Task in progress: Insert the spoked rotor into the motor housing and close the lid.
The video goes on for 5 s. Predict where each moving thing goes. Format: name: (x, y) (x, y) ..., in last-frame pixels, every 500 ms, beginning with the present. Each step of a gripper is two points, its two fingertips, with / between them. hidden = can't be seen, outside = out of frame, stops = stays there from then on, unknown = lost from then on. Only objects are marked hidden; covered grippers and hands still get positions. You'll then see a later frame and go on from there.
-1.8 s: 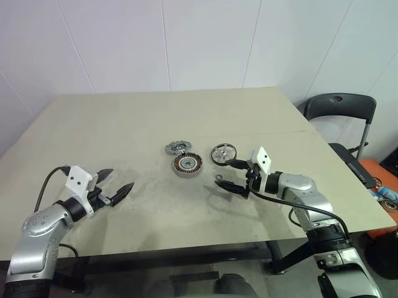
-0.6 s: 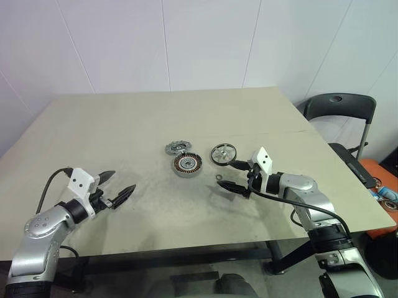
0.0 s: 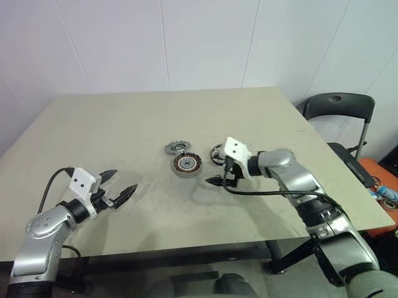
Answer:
motor housing with copper coils: (187, 165) (187, 165) (181, 166) (179, 166) (176, 167) (167, 181) (166, 189) stops
gray metal lid: (178, 148) (178, 148) (171, 148) (169, 148) (162, 151) (152, 165) (151, 170) stops
spoked rotor: (223, 155) (223, 155) hidden hidden hidden hidden (215, 153) stops
right gripper: (215, 160)/(205, 180) (199, 161)/(193, 183) (186, 161)/(185, 183) (183, 161)/(183, 183) (173, 160)/(174, 179) (162, 173)/(170, 192) (158, 181)/(167, 200) (169, 168)/(166, 191) (208, 165)/(200, 185) (216, 168)/(206, 185) (213, 173)/(207, 182)

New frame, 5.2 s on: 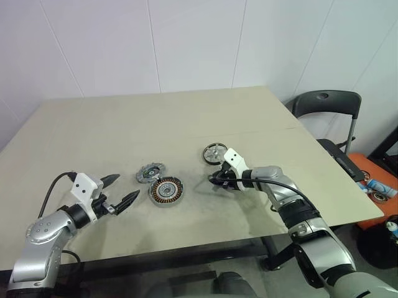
small metal ring: (211, 177) (177, 180) (167, 188) stops
left gripper: (120, 174)/(140, 190) (115, 181)/(135, 197) (122, 191)/(139, 209) (123, 190)/(139, 209) (122, 190)/(139, 209) (118, 188)/(135, 207) (115, 186)/(132, 205) stops
right gripper: (211, 175)/(209, 180) (178, 176)/(175, 183) (169, 186)/(167, 191) (169, 187)/(167, 191) (167, 186)/(166, 191) (162, 184)/(160, 188) (156, 182)/(154, 186) (161, 191)/(162, 194) (172, 188)/(172, 192) (160, 179)/(159, 183) (172, 181)/(171, 185)

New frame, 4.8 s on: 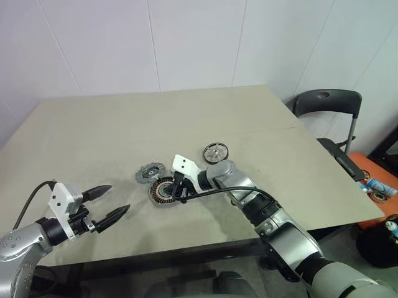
right gripper: (167, 188)/(167, 191) (178, 172)/(177, 175) (172, 175)/(171, 178) (168, 183)/(166, 186) (168, 184)/(168, 188) (167, 184)/(167, 188) (167, 183)/(167, 186) (163, 180)/(162, 183) (186, 167)/(186, 169) (228, 147)/(229, 149) (220, 149)/(229, 160)

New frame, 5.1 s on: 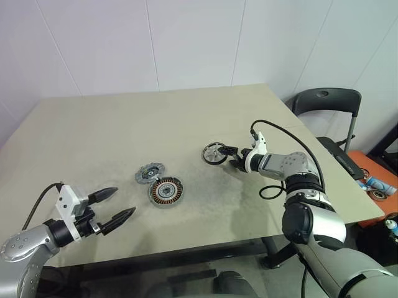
spoked rotor: (215, 153) (212, 149) (193, 148) (180, 164) (169, 178) (166, 184) (164, 187) (162, 186) (162, 186) (161, 187) (162, 190)
left gripper: (118, 188)/(136, 207) (118, 186)/(136, 205) (113, 186)/(130, 205) (113, 185)/(131, 205) (113, 185)/(132, 205) (112, 190)/(131, 209) stops
right gripper: (218, 149)/(229, 162) (215, 147)/(218, 151) (198, 145)/(201, 149) (185, 160)/(187, 164) (172, 174)/(175, 177) (170, 178)/(173, 182) (169, 180)/(172, 184) (166, 180)/(169, 183) (164, 179)/(168, 183) (163, 180)/(167, 184) (159, 177)/(172, 187)

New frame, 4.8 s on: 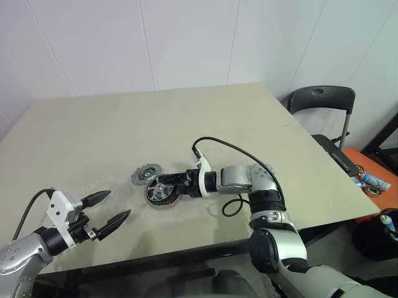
motor housing with copper coils: (163, 193) (166, 194) (169, 196) (171, 197) (172, 196) (173, 196) (173, 196) (174, 196) (176, 194) (172, 196) (171, 197)
gray metal lid: (147, 174) (150, 175) (153, 176) (155, 176) (158, 176) (159, 175) (159, 175) (163, 174) (180, 170) (190, 175) (192, 177)
spoked rotor: (161, 189) (165, 191) (168, 194) (171, 196) (172, 195) (173, 195) (173, 195) (174, 194) (176, 193) (172, 195) (171, 196)
left gripper: (111, 191)/(131, 210) (112, 190)/(131, 209) (112, 189)/(131, 209) (113, 189)/(131, 209) (114, 187)/(133, 207) (117, 187)/(136, 206) (118, 188)/(137, 207) (119, 188)/(137, 208) (120, 186)/(138, 206) stops
right gripper: (158, 179)/(173, 189) (161, 174)/(169, 184) (163, 169)/(165, 180) (163, 171)/(160, 177) (173, 177)/(171, 181) (181, 179)/(181, 184) (182, 183)/(183, 188) (183, 186)/(186, 194) (179, 186)/(186, 203) (167, 187)/(172, 208) (177, 178)/(177, 189)

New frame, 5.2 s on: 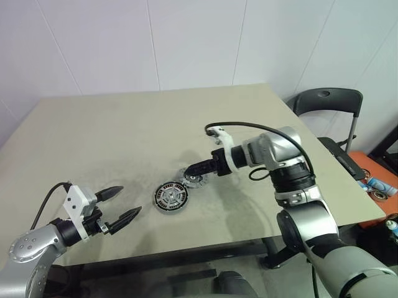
gray metal lid: (192, 177) (192, 177) (191, 177) (188, 175) (187, 171) (177, 175) (167, 180) (164, 181) (164, 181) (161, 181) (157, 180)
left gripper: (124, 187)/(142, 207) (123, 186)/(141, 207) (122, 188)/(140, 208) (121, 187)/(139, 207) (121, 184)/(139, 204) (111, 182)/(130, 202) (102, 181)/(122, 201) (99, 183)/(119, 203) (104, 189)/(124, 209) stops
right gripper: (185, 171)/(184, 175) (198, 174)/(211, 181) (191, 173)/(204, 185) (184, 165)/(197, 182) (180, 156)/(194, 176) (173, 162)/(180, 174) (166, 167)/(165, 173) (171, 165)/(158, 176) (166, 171)/(156, 186) (163, 172)/(153, 186) (162, 170)/(152, 184)

